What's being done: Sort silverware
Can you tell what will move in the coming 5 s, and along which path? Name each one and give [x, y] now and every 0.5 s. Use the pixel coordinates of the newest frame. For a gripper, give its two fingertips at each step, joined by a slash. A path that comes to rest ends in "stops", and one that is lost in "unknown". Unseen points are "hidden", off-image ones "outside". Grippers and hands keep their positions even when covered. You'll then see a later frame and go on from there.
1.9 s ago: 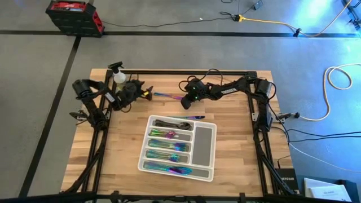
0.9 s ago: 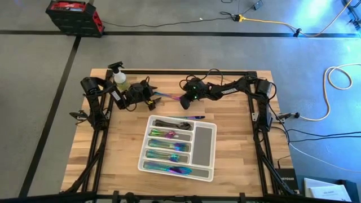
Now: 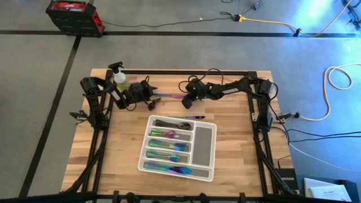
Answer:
robot's left gripper: [158, 89]/[161, 98] [159, 90]/[162, 99] [159, 90]/[162, 99] [160, 91]/[161, 100] [159, 93]/[159, 98] [156, 96]/[157, 98] [156, 99]/[156, 100] [156, 102]/[156, 103] stops
robot's right gripper: [185, 97]/[185, 97] [186, 91]/[186, 91] [185, 93]/[185, 93] [185, 94]/[185, 94] [181, 95]/[181, 95] [179, 93]/[179, 93] [182, 99]/[182, 97] [182, 98]/[182, 92] [183, 105]/[182, 100] [185, 105]/[185, 102] [186, 105]/[186, 103]

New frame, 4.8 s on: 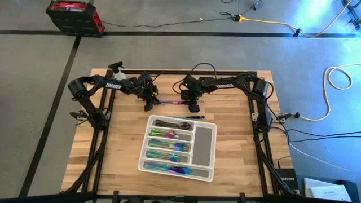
robot's right gripper: [186, 105]/[185, 102] [186, 105]/[186, 104] [186, 105]/[186, 105] [186, 105]/[186, 105] [186, 105]/[186, 105] [186, 105]/[186, 105] [177, 99]/[177, 99] [183, 101]/[182, 101] [183, 110]/[179, 102] [180, 109]/[176, 99] [177, 110]/[174, 100]

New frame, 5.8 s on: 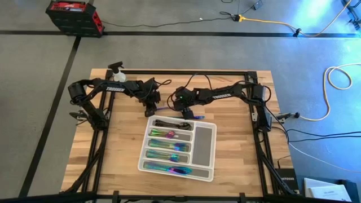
robot's right gripper: [178, 110]/[176, 102] [179, 109]/[177, 103] [179, 109]/[178, 106] [180, 108]/[180, 108] [179, 109]/[179, 109] [179, 109]/[178, 104] stops

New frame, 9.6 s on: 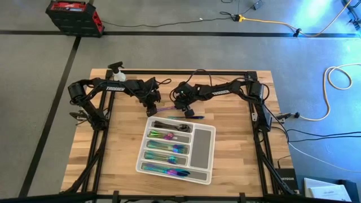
iridescent table knife: [168, 108] [168, 108] [168, 108] [168, 108] [168, 108] [168, 108] [167, 107] [167, 107] [163, 115] [160, 125] [161, 141]
robot's left gripper: [156, 110]/[156, 111] [156, 110]/[157, 111] [157, 108]/[158, 109] [160, 106]/[161, 110] [161, 105]/[162, 111] [159, 106]/[160, 111] [159, 108]/[159, 108] [158, 108]/[158, 108] [156, 102]/[156, 102] [155, 121]/[155, 121] [153, 161]/[153, 161]
robot's right gripper: [177, 108]/[175, 104] [177, 106]/[176, 105] [177, 107]/[177, 107] [178, 108]/[178, 108] [178, 108]/[178, 108] [177, 108]/[177, 108] [177, 108]/[177, 108] [175, 107]/[175, 105] [183, 96]/[183, 88] [204, 87]/[205, 79] [211, 91]/[212, 83]

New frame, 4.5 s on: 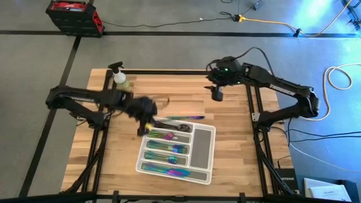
iridescent table knife: [160, 125] [161, 141] [163, 157] [164, 170] [163, 171] [161, 174] [156, 181] [156, 184] stops
white cutlery tray: [177, 149] [177, 149] [177, 149] [177, 149] [177, 149] [176, 151] [172, 157] stops
robot's left gripper: [155, 121]/[155, 121] [153, 161]/[153, 161] [153, 171]/[153, 171] [150, 171]/[150, 171] [151, 169]/[151, 170] [147, 169]/[146, 173] [141, 182]/[141, 184] [143, 190]/[142, 192] [147, 126]/[148, 128] [164, 102]/[164, 104] [167, 98]/[167, 98]
robot's right gripper: [204, 87]/[205, 79] [211, 91]/[212, 83] [210, 93]/[211, 85] [210, 93]/[211, 85] [209, 93]/[210, 85] [207, 93]/[208, 85] [205, 94]/[206, 87] [195, 103]/[193, 96] [197, 112]/[197, 109] [196, 106]/[196, 105] [193, 107]/[193, 107]

